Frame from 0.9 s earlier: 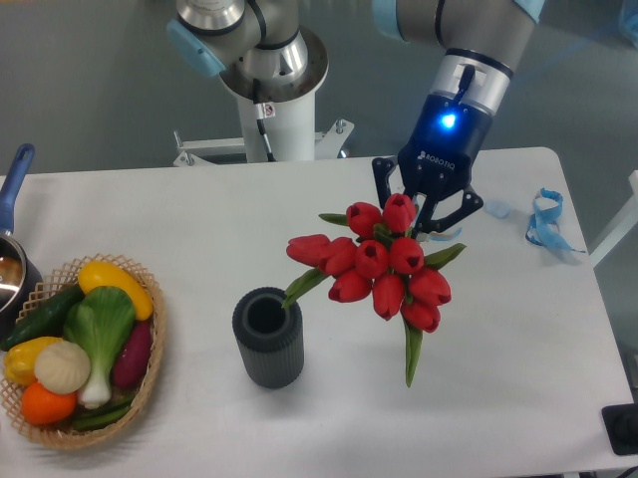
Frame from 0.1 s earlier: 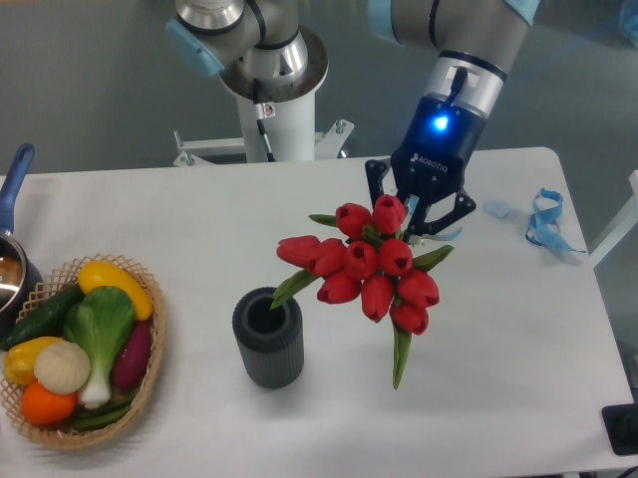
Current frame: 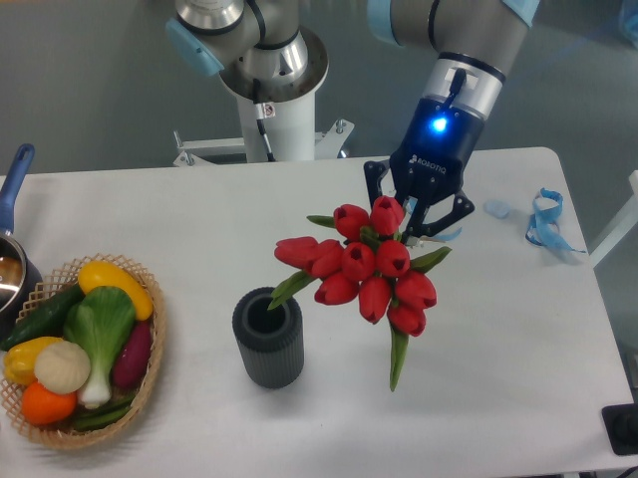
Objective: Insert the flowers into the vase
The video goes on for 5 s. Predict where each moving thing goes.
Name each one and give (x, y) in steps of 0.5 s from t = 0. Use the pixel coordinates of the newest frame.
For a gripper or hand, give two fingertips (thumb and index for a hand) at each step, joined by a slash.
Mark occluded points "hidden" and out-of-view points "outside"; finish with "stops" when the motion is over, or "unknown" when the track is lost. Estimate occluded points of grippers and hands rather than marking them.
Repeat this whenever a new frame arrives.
red tulip bouquet: (365, 268) (291, 253) (225, 228) (200, 227) (208, 245) (230, 275) (245, 296) (245, 305) (247, 315) (258, 322) (262, 322)
gripper: (390, 260)/(382, 256) (329, 263)/(322, 258) (250, 258)/(244, 252) (224, 271)/(219, 264) (228, 277)/(223, 271) (242, 297)/(237, 290) (255, 311)/(250, 304) (254, 318)/(248, 311) (257, 327)/(248, 316) (273, 337)/(243, 297) (289, 330)/(248, 280)

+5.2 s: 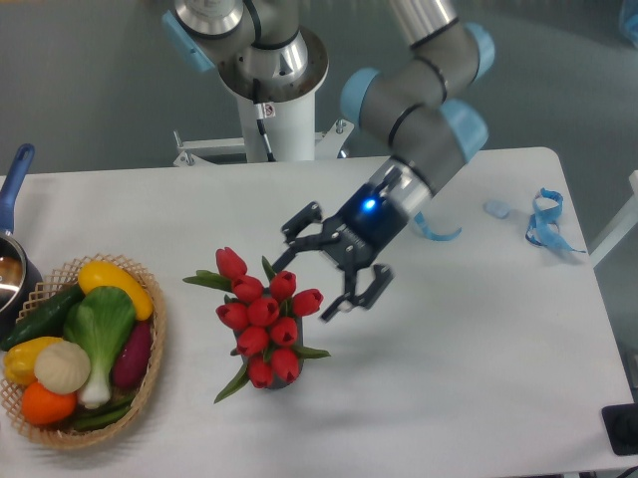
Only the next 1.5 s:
red tulip bouquet: (263, 322) (263, 322) (271, 286) (247, 267)
dark gray ribbed vase: (268, 338) (268, 338) (260, 324) (239, 312)
human hand: outside (208, 418)/(291, 392) (232, 353)/(296, 340) (210, 376)/(274, 364)
gripper: (314, 321)/(271, 276) (489, 226)/(423, 207) (589, 141)/(517, 141) (558, 129)/(503, 117)

